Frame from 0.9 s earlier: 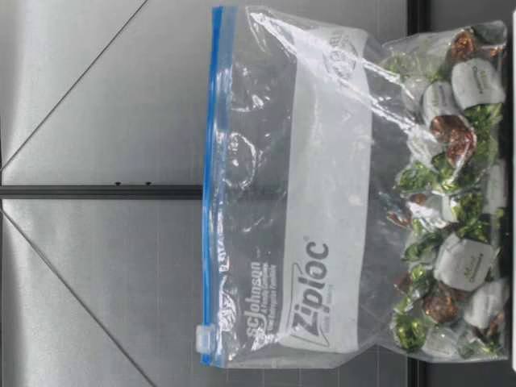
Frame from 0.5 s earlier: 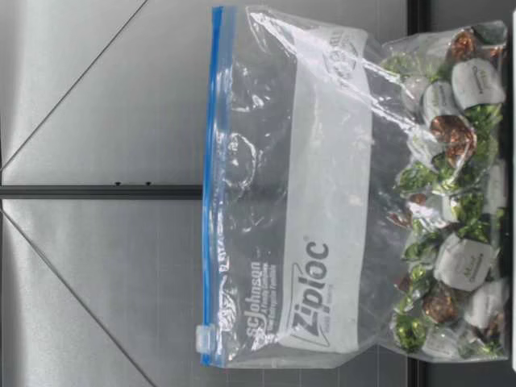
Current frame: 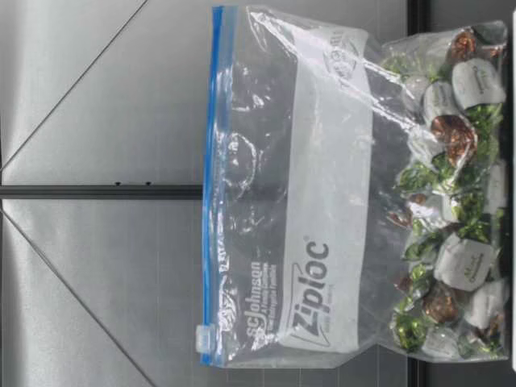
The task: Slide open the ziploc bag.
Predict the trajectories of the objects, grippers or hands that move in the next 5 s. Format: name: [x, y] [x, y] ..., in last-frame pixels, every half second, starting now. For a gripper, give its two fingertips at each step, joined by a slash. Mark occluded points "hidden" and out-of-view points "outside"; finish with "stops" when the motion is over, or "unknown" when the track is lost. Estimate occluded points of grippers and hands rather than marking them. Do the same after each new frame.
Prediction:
robot's right gripper: outside [34, 245]/[41, 244] [93, 341]/[138, 308] [153, 354]/[187, 318] [175, 369]/[205, 333] [195, 349]/[201, 342] [207, 305]/[209, 303] [227, 146]/[229, 149] [235, 29]/[237, 34] outside [245, 13]/[248, 27]

